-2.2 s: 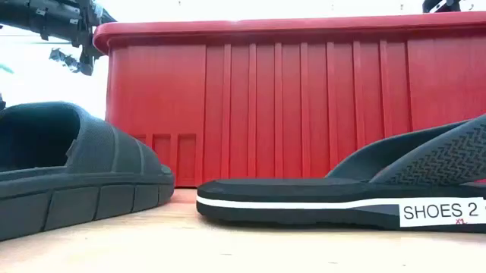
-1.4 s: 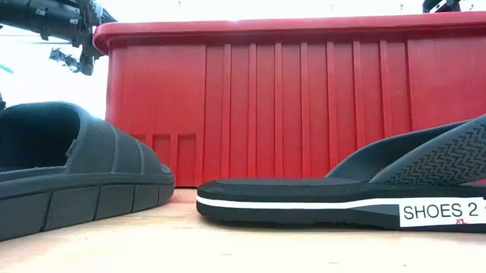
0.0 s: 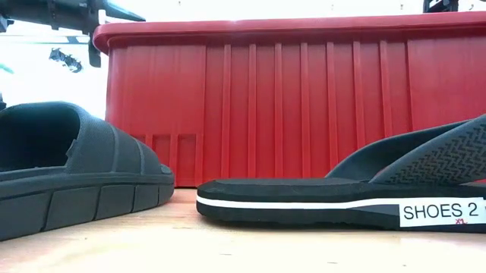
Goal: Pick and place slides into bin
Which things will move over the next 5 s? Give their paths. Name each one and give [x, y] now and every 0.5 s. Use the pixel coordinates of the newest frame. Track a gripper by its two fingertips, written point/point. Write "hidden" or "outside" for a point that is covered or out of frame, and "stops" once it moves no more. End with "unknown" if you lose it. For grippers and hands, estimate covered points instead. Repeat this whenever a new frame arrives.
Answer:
left gripper: [146, 20]/[143, 21] [139, 24]/[135, 24] [132, 28]/[128, 28] [129, 66]/[126, 68] [121, 134]/[122, 137] [119, 157]/[122, 159] [126, 159]/[128, 161] [128, 158]/[130, 160] [128, 156]/[130, 158] [131, 160]/[134, 161] [134, 161]/[136, 162]

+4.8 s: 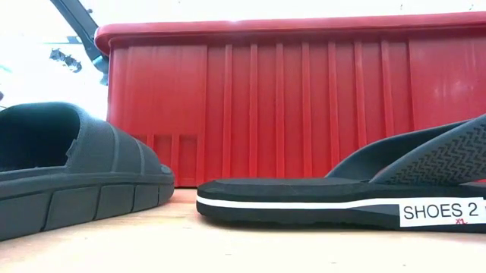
left gripper: [134, 161]/[136, 162] [135, 161]/[137, 162] [134, 124]/[137, 126] [169, 89]/[172, 90] [216, 86]/[219, 87] [239, 106]/[241, 108] [239, 130]/[241, 131] [239, 133]/[241, 134] [239, 130]/[241, 134] outside outside

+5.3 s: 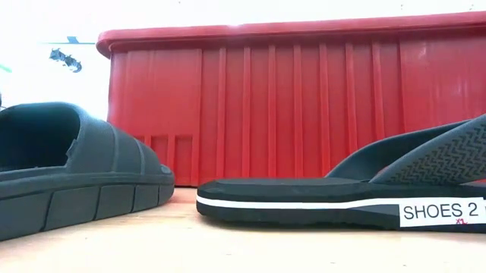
dark gray slide sandal: [67, 171] [67, 171] [67, 172] [77, 177] [87, 182] [90, 182] [90, 182] [89, 181] [87, 176] [85, 171] [125, 125]
left gripper: outside outside outside [49, 153]/[52, 148] [97, 154]/[100, 147] [131, 86]/[124, 82] [136, 67]/[129, 65] [152, 123]/[147, 117] [142, 141]/[139, 135] [131, 158]/[132, 152] [148, 124]/[149, 118]

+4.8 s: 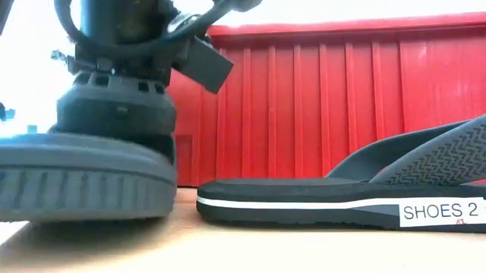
dark gray slide sandal: [84, 168] [188, 61] hidden hidden hidden hidden hidden hidden hidden hidden hidden
left gripper: [125, 168]/[128, 163] [182, 57]/[182, 49] outside outside outside outside outside outside outside outside outside

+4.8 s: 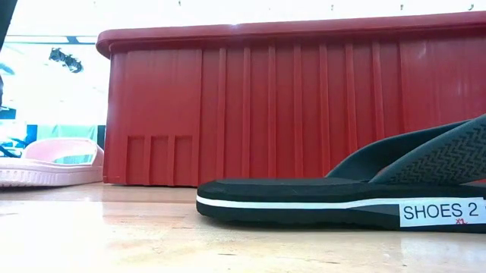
right gripper: outside outside outside outside [292, 80]/[295, 82] [288, 81]/[291, 83] [282, 83]/[285, 85] [282, 85]/[286, 88] [283, 88]/[289, 92] [286, 93]/[292, 98] [288, 90]/[294, 94]

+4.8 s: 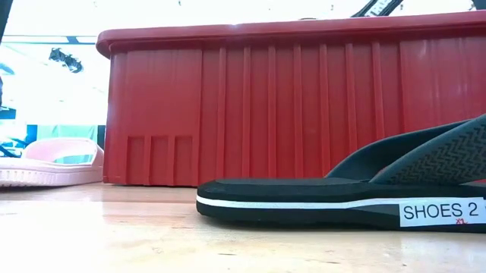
right gripper: [289, 99]/[295, 103] [287, 76]/[293, 80] [285, 54]/[291, 58] [297, 15]/[301, 17] outside outside outside outside outside outside outside

